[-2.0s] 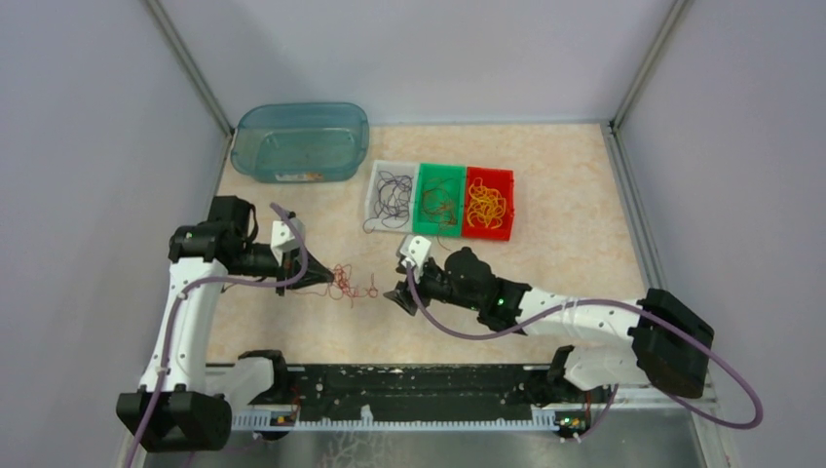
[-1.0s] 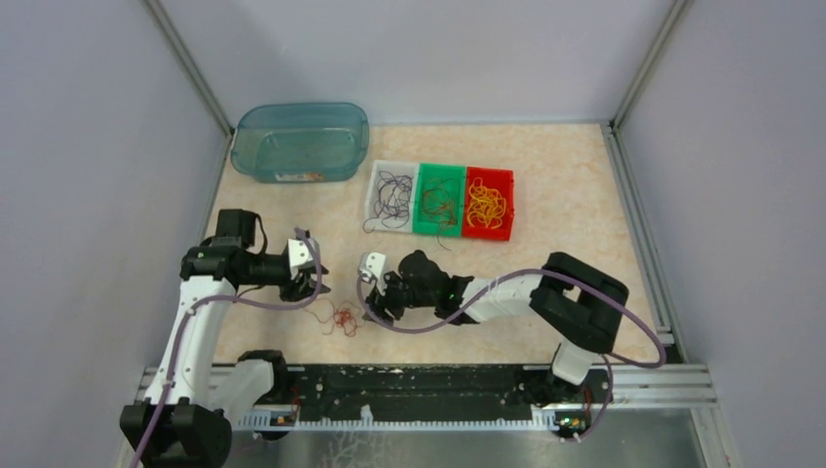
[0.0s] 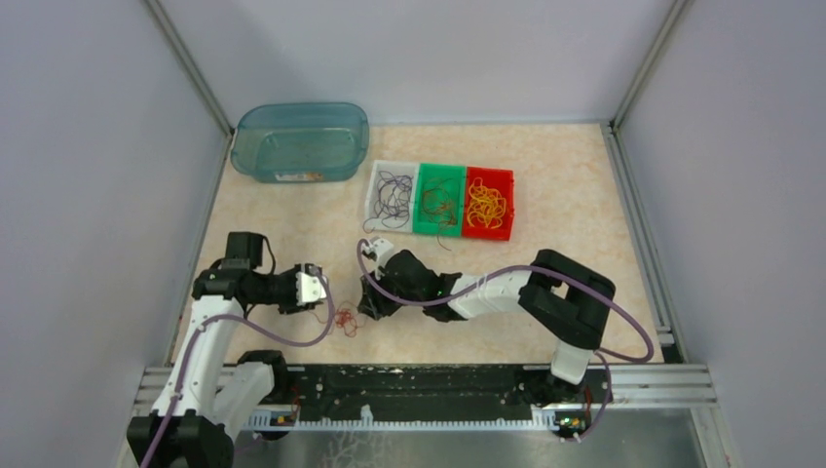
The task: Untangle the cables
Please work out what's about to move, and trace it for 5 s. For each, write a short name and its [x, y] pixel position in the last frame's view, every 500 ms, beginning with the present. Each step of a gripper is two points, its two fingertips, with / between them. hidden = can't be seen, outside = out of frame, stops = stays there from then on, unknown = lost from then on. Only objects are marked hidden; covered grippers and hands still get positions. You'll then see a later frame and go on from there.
thin orange cable: [341, 317] [342, 317] [343, 317] [344, 313] [342, 291] [339, 268] [346, 242] [348, 226] [331, 232] [331, 229] [341, 234]
thin orange cable: [346, 319] [347, 318] [349, 317] [349, 316] [347, 313] [346, 309] [359, 287] [366, 264] [345, 279] [346, 276] [347, 268]
robot's left gripper: [323, 284]/[323, 302] [322, 285]/[323, 302] [322, 284]/[323, 302] [327, 284]/[329, 303] [336, 255]/[341, 275] [334, 246]/[340, 265] [335, 256]/[342, 281] [336, 245]/[346, 273] [340, 258]/[345, 272] [340, 262]/[347, 291] [343, 250]/[344, 254]
robot's right gripper: [358, 309]/[367, 302] [370, 311]/[384, 302] [370, 317]/[379, 312] [362, 288]/[363, 287] [344, 249]/[345, 248] [334, 230]/[334, 229] [363, 188]/[364, 188] [355, 179]/[355, 178] [355, 171]/[355, 171] [357, 161]/[357, 160] [354, 159]/[355, 159]

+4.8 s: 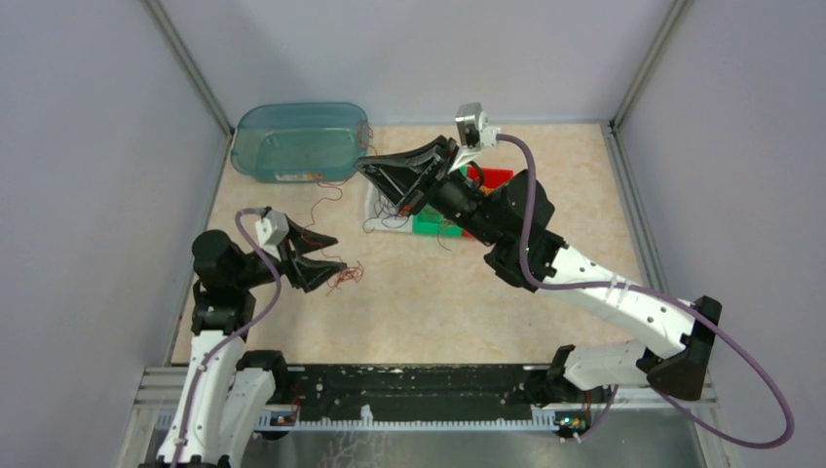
thin orange cable: [332, 228] [361, 248] [345, 252] [343, 254] [341, 257] [339, 259] [338, 261] stops
thin orange cable: [347, 274] [346, 256] [345, 247] [343, 250] [342, 253] [341, 256] stops
robot's left gripper: [338, 241]/[346, 263] [338, 235]/[338, 235] [333, 224]/[333, 224] stops
robot's right gripper: [356, 159]/[357, 159] [348, 194]/[358, 180] [367, 238]/[379, 217] [364, 235]/[372, 210] [344, 261]/[347, 234] [331, 248]/[334, 233] [346, 244]/[350, 227] [334, 255]/[336, 242] [329, 251]/[331, 239] [345, 243]/[350, 226] [338, 253]/[340, 243]

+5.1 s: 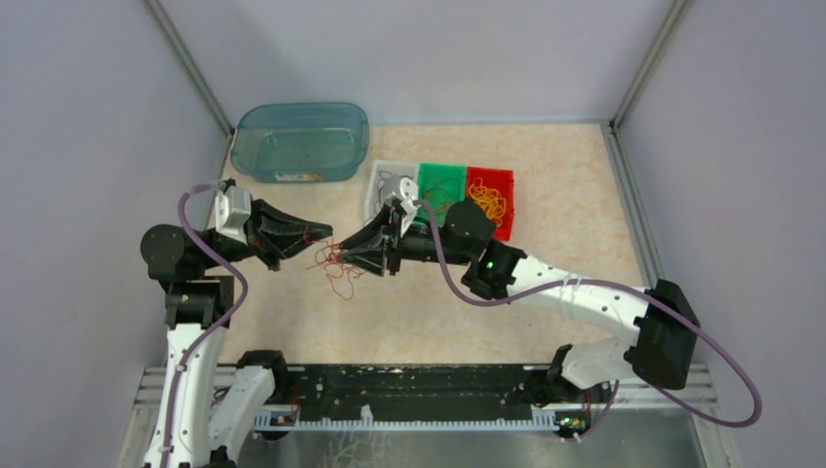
thin orange cable: [333, 264] [335, 264] [336, 264] [335, 264] [335, 263] [336, 260] [334, 253] [325, 244] [331, 225] [338, 228] [338, 228]
thin orange cable: [334, 259] [336, 258] [338, 255] [337, 257] [339, 254] [341, 248] [333, 263] [309, 328] [302, 349] stops
robot's left gripper: [331, 227]/[331, 227] [331, 229]/[331, 229] [332, 229]/[332, 229] [331, 228]/[331, 228] [331, 228]/[331, 228] [331, 228]/[331, 228] [329, 219]/[329, 219] [322, 217]/[322, 217] [317, 175]/[317, 175] [338, 204]/[338, 204] [340, 211]/[340, 211]
robot's right gripper: [336, 256]/[338, 246] [338, 251]/[341, 241] [340, 251]/[343, 241] [333, 260]/[334, 250] [329, 251]/[329, 249] [327, 237]/[328, 236] [324, 246]/[325, 243] [337, 270]/[340, 264] [363, 285]/[372, 271] [346, 249]/[365, 212] [324, 255]/[342, 220]

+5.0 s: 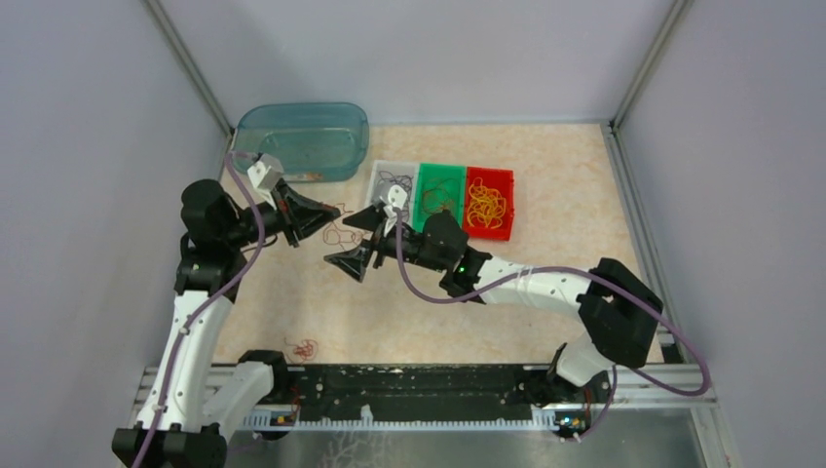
thin orange cable: [338, 228] [356, 219] [393, 206] [430, 193] [437, 196] stops
thin orange cable: [302, 349] [302, 349] [302, 349] [302, 349] [301, 347] [310, 320] [327, 282] [337, 267] [342, 265] [354, 259] [378, 236]
robot's left gripper: [340, 211]/[340, 211] [340, 210]/[340, 211] [324, 201]/[344, 226] [316, 292]/[319, 324] [310, 322]/[308, 342] [310, 318]/[310, 318] [329, 261]/[329, 261] [339, 249]/[339, 249] [341, 251]/[341, 251] [338, 244]/[338, 244] [332, 215]/[343, 259]
robot's right gripper: [324, 255]/[342, 220] [328, 234]/[333, 227] [390, 194]/[391, 193] [428, 195]/[429, 195] [430, 196]/[440, 196] [422, 165]/[459, 164] [407, 194]/[433, 180] [352, 277]/[357, 249] [337, 270]/[339, 261] [366, 270]/[366, 269] [384, 245]/[385, 244]

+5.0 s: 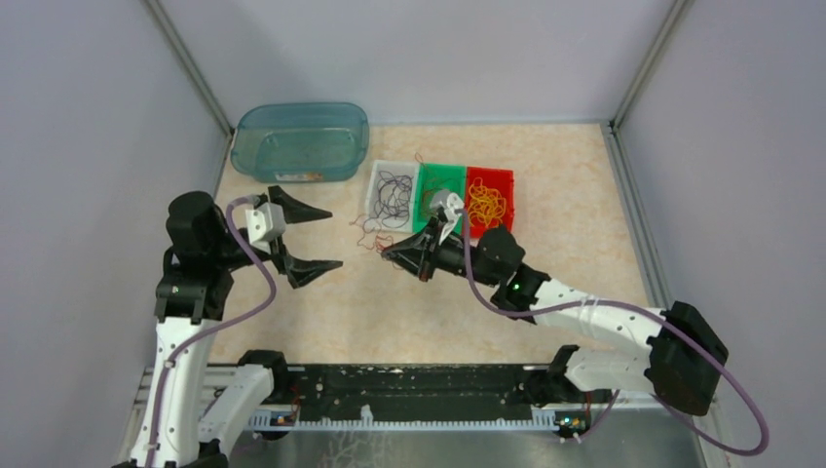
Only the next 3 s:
thin orange cable: [374, 238] [436, 203] stops
robot's left gripper: [332, 215]/[342, 260] [318, 196]/[340, 223] [306, 192]/[334, 212] [311, 218]/[340, 231] [310, 230]/[339, 241] [292, 223]/[324, 230] [291, 218]/[323, 224]
robot's right gripper: [383, 249]/[384, 248] [431, 190]/[433, 189] [427, 195]/[450, 189] [485, 159]/[524, 164] [574, 223]/[609, 245] [551, 232]/[587, 245] [543, 224]/[580, 233]

